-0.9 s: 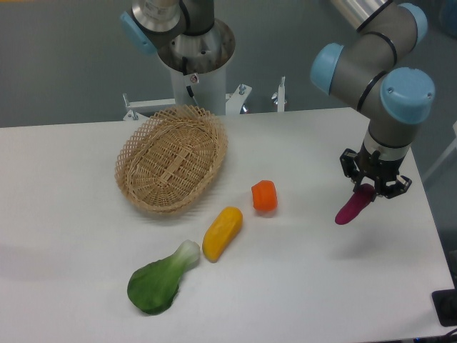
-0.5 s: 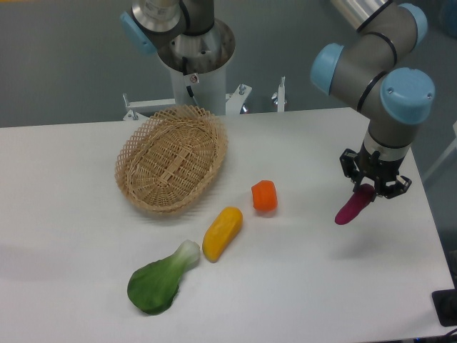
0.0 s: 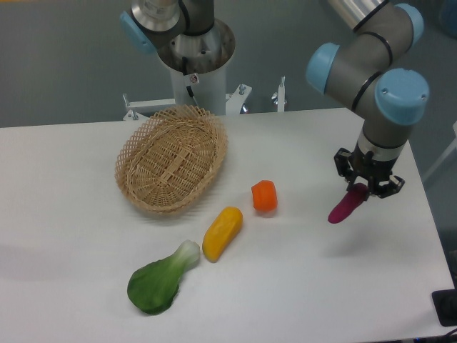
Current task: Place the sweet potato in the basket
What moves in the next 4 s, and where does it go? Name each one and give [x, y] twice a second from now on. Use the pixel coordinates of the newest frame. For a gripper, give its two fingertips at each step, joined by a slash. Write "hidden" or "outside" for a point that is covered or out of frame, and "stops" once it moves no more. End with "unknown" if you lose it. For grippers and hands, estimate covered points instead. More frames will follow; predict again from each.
purple sweet potato: [348, 203] [292, 191] [236, 180] [193, 168] [174, 159] [169, 156] stops
gripper: [366, 195]/[357, 190] [318, 193]/[310, 187] [253, 178]/[247, 171] [210, 165]/[205, 158] [193, 158]/[188, 150] [193, 165]/[178, 138] [195, 170]/[178, 140] [235, 178]/[213, 151] [297, 189]/[268, 164]

